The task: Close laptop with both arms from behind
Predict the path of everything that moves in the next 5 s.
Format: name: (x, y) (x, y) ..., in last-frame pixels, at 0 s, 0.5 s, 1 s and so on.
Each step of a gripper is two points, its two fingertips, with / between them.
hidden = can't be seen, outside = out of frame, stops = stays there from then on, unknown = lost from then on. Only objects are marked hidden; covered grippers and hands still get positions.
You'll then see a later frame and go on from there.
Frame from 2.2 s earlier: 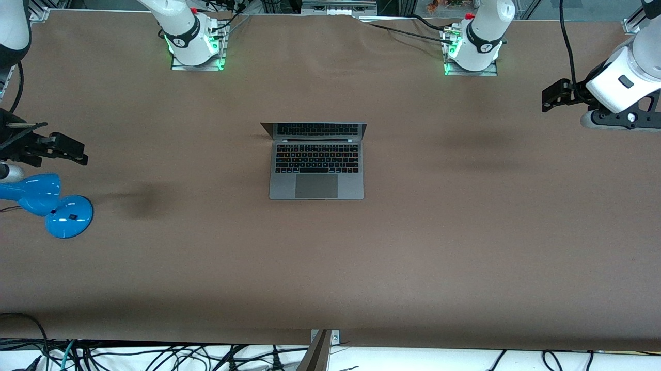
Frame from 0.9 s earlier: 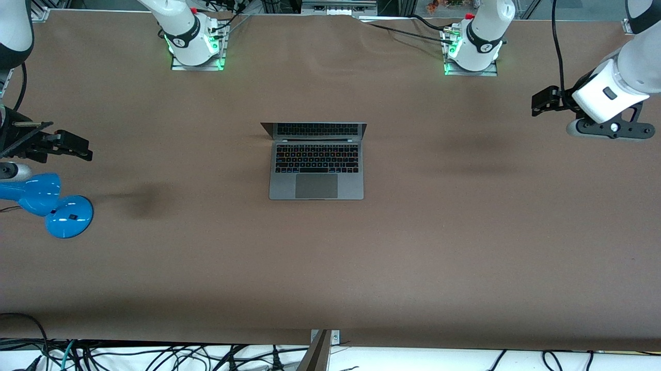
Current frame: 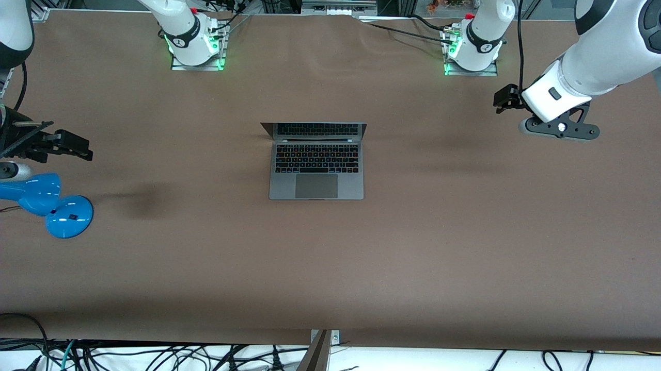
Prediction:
robot's left gripper: (499, 110)/(539, 115) (498, 109)/(538, 114) (498, 109)/(538, 114) (499, 106)/(538, 111) (471, 97)/(509, 99) (436, 96)/(473, 97) (395, 98)/(429, 96) (366, 93)/(390, 90) (367, 93)/(368, 93) (365, 101)/(366, 101) (361, 113)/(361, 113)
robot's right gripper: (48, 159)/(90, 157) (52, 159)/(93, 157) (95, 160)/(128, 155) (136, 150)/(162, 145) (175, 142)/(201, 139) (211, 134)/(238, 135) (237, 130)/(258, 133) (261, 125)/(268, 126) (276, 119)/(278, 120) stops

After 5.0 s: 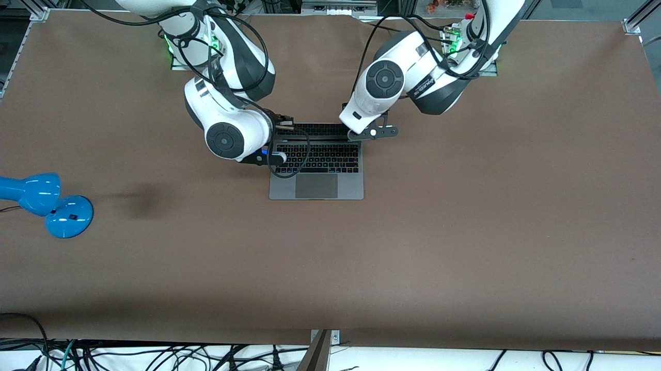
robot's left gripper: (361, 113)/(361, 113) (359, 121)/(359, 121) (357, 125)/(357, 125) (357, 131)/(358, 131) (358, 138)/(359, 138) (359, 145)/(359, 145) (359, 153)/(359, 153) (358, 162)/(358, 162) (358, 170)/(359, 170) (359, 175)/(360, 175) (359, 177)/(359, 177)
robot's right gripper: (277, 117)/(279, 117) (275, 123)/(276, 123) (277, 130)/(279, 130) (273, 138)/(274, 138) (265, 147)/(267, 147) (267, 154)/(269, 154) (271, 163)/(273, 163) (268, 172)/(270, 172) (268, 179)/(269, 179) (271, 187)/(272, 186) (269, 190)/(271, 190)

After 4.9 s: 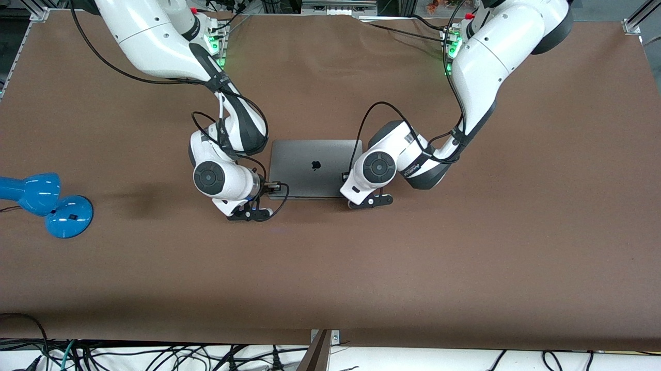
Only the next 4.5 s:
robot's left gripper: (359, 177)/(359, 177) (359, 180)/(359, 180) (358, 181)/(359, 181) (358, 181)/(359, 181) (356, 184)/(361, 183) (362, 183)/(386, 181) (373, 159)/(405, 158) (436, 134)/(471, 136) (495, 99)/(535, 100) (523, 90)/(565, 92)
robot's right gripper: (269, 190)/(271, 189) (271, 193)/(272, 192) (272, 195)/(273, 195) (272, 196)/(273, 196) (245, 188)/(255, 188) (189, 191)/(222, 190) (124, 187)/(162, 189) (87, 182)/(125, 187) (70, 171)/(106, 178) (64, 162)/(102, 168)

